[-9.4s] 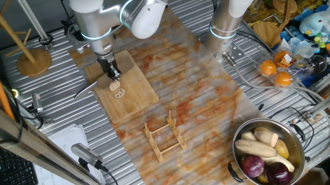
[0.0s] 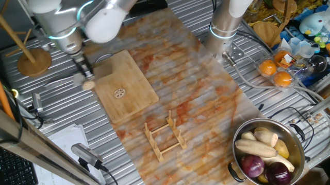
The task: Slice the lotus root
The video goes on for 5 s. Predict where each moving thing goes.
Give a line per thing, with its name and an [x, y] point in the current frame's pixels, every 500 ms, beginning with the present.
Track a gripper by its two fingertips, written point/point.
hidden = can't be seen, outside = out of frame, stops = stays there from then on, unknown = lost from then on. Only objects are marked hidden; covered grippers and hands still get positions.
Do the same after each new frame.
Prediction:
steel cleaver: [85, 77] [98, 72] [103, 71] [107, 71] [107, 73] [106, 74] [107, 74] [105, 76] [104, 80] stops
lotus root chunk: [88, 85] [103, 82] [108, 81] [112, 80] [112, 81] [111, 81] [112, 81] [112, 82] stops
gripper: [91, 79]/[91, 79] [109, 73]/[109, 73] [113, 72]/[113, 71] [114, 72]/[114, 72] [113, 73]/[113, 73] [113, 73]/[113, 73] [113, 74]/[113, 73] [114, 74]/[112, 73] [114, 74]/[112, 73] [117, 72]/[117, 72] [116, 71]/[116, 71]

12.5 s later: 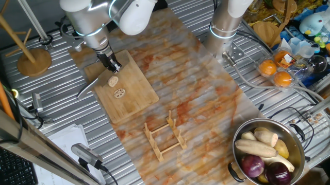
gripper: [115, 73]/[115, 72] [113, 76]/[110, 73] [109, 78]/[106, 76] [104, 80]/[103, 80] [103, 80]/[103, 80] [108, 76]/[108, 76] [110, 76]/[110, 76] [112, 77]/[112, 77] [113, 76]/[113, 76] [114, 75]/[114, 75] [117, 72]/[117, 72]

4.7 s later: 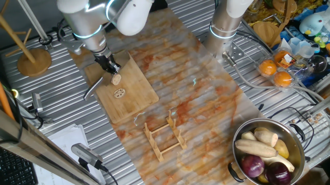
steel cleaver: [108, 73] [109, 72] [109, 70] [107, 75] [106, 75] [101, 81] [104, 78] [105, 76] [106, 75] stops
lotus root chunk: [116, 79] [116, 78] [116, 78] [114, 79] [113, 80] [108, 85] [110, 84] [111, 83] [112, 81] stops
gripper: [114, 75]/[114, 75] [117, 72]/[117, 72] [116, 72]/[115, 72] [112, 75]/[112, 75] [111, 76]/[111, 75] [106, 81]/[106, 81] [109, 79]/[109, 79] [111, 77]/[111, 77] [112, 75]/[112, 75] stops

